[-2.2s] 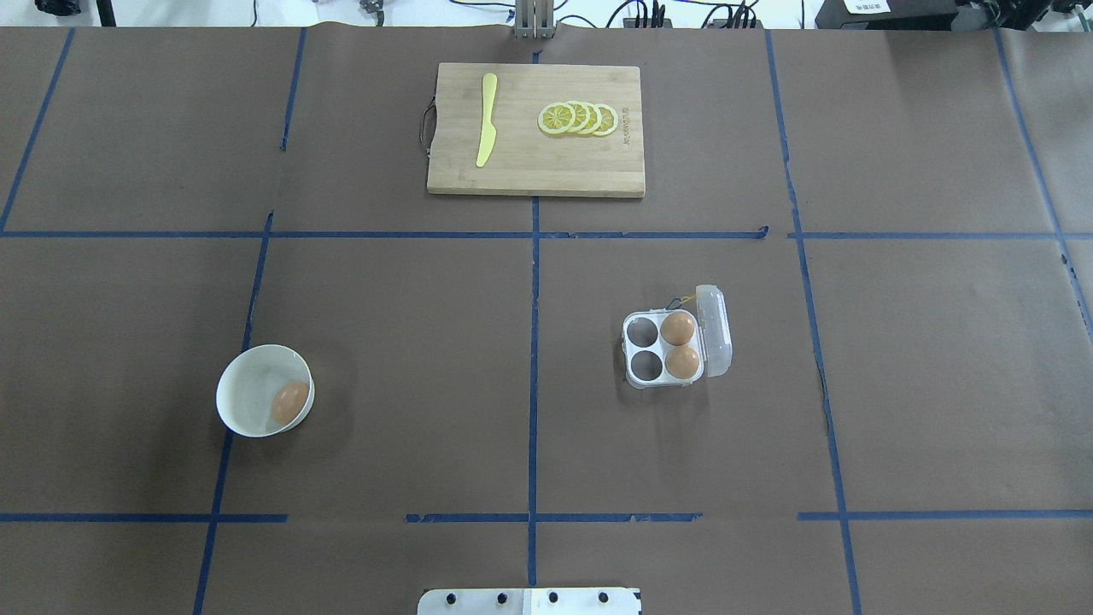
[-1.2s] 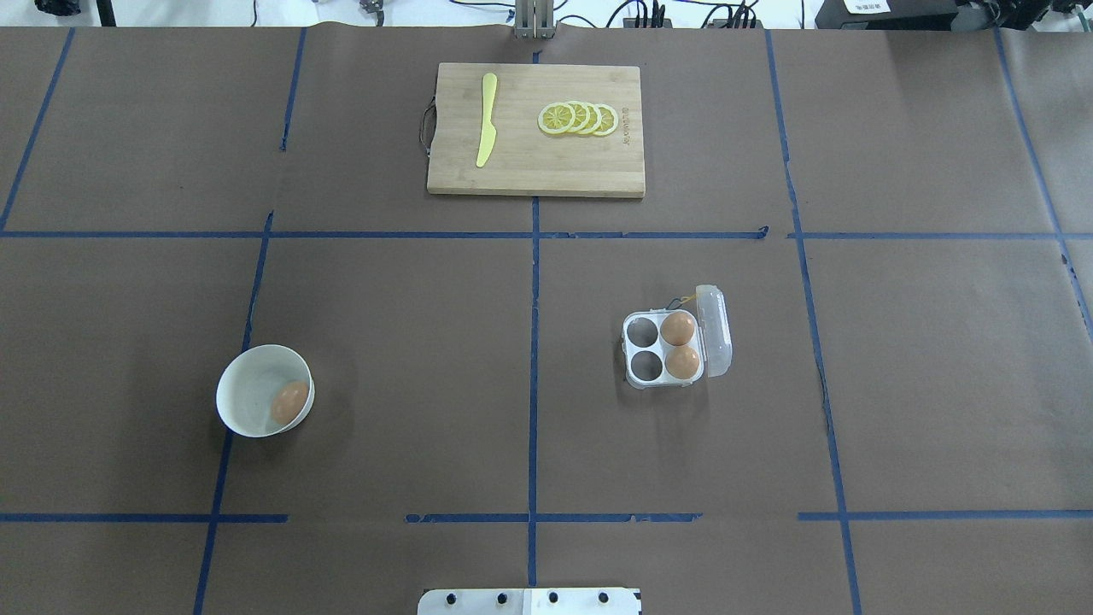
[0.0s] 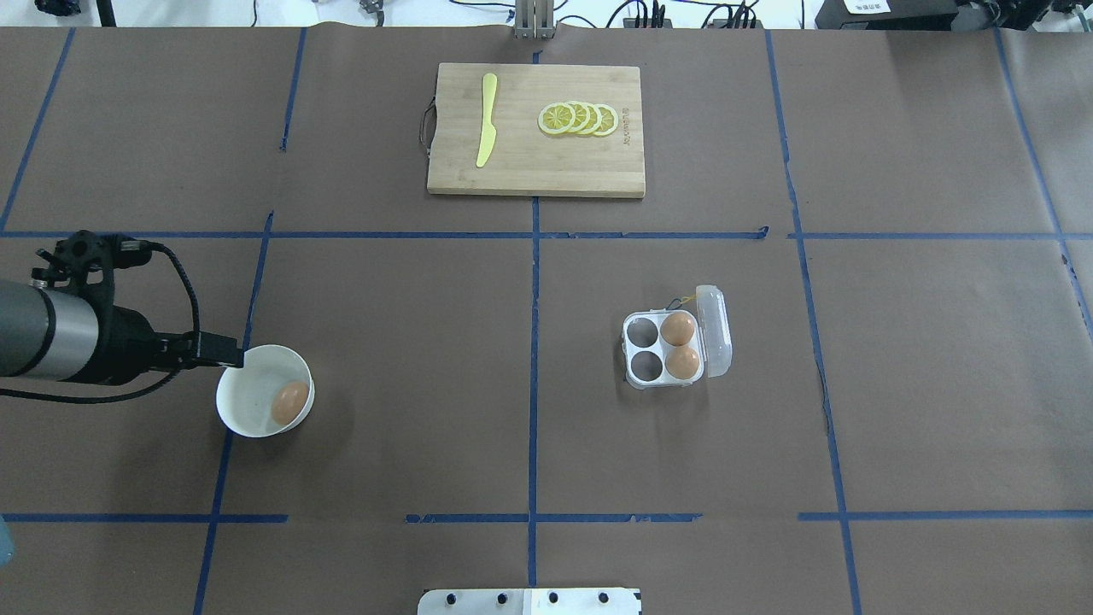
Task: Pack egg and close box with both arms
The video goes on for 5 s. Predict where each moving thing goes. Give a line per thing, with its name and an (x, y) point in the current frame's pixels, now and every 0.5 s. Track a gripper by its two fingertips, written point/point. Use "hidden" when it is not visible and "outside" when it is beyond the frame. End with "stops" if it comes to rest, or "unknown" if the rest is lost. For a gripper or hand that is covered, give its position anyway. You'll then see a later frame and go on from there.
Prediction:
brown egg: (290, 401) (290, 401) (290, 401) (292, 406) (294, 411) (291, 412) (284, 413) (281, 413) (279, 413) (271, 405) (313, 366)
robot's left gripper: (180, 361)/(240, 358) (226, 375)/(278, 374) (244, 389)/(294, 389) (252, 400)/(302, 401) (263, 400)/(312, 401) (264, 401)/(309, 402) (259, 404)/(304, 404) (255, 410)/(300, 410) (257, 411)/(297, 411) (259, 406)/(292, 405) (264, 363)/(299, 360)

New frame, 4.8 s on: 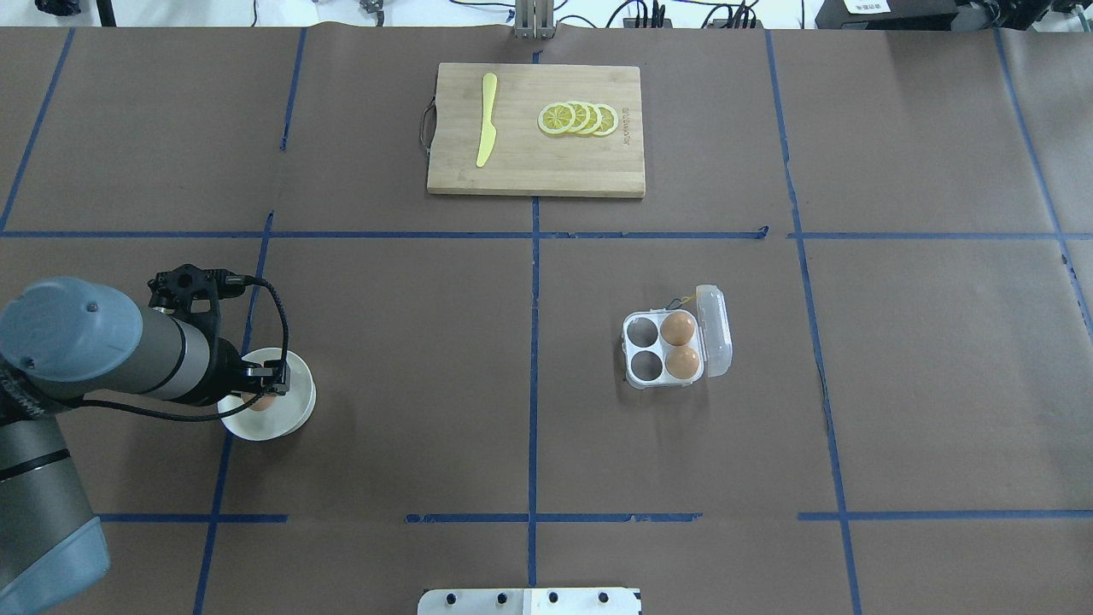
brown egg: (263, 395) (388, 325) (490, 323) (589, 330) (647, 342) (649, 360) stops
robot's left gripper: (249, 384)/(284, 382) (368, 321)/(402, 316) (546, 313)/(577, 310) (630, 346)/(662, 346) (641, 340)/(673, 341) (621, 326)/(683, 322) (530, 294)/(596, 289) (375, 198)/(448, 198) (189, 104)/(269, 113) (66, 72)/(148, 98) (19, 64)/(101, 96)
robot's right gripper: outside outside outside outside outside outside outside (945, 236)/(986, 251) (842, 297)/(843, 298) (712, 330)/(712, 330) (605, 346)/(606, 346)

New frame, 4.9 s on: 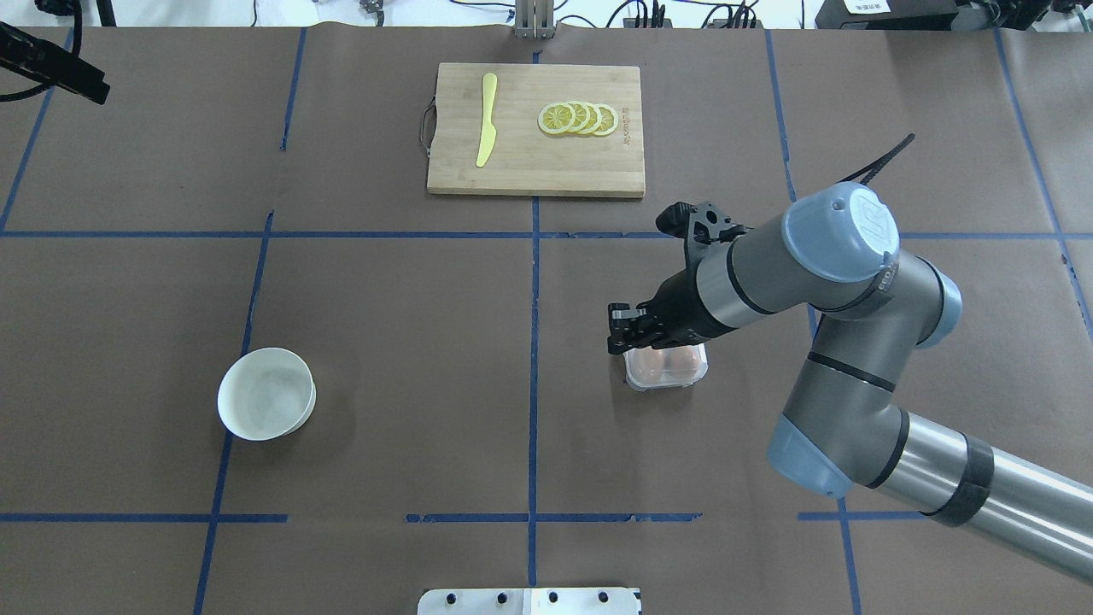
robot's left gripper: (23, 63)/(105, 95) outside/(57, 115) outside outside outside outside outside outside stops
robot's right gripper: (617, 348)/(617, 348) (568, 291)/(608, 301) (731, 195)/(803, 205) (1011, 193)/(1090, 186) outside outside outside outside outside outside outside

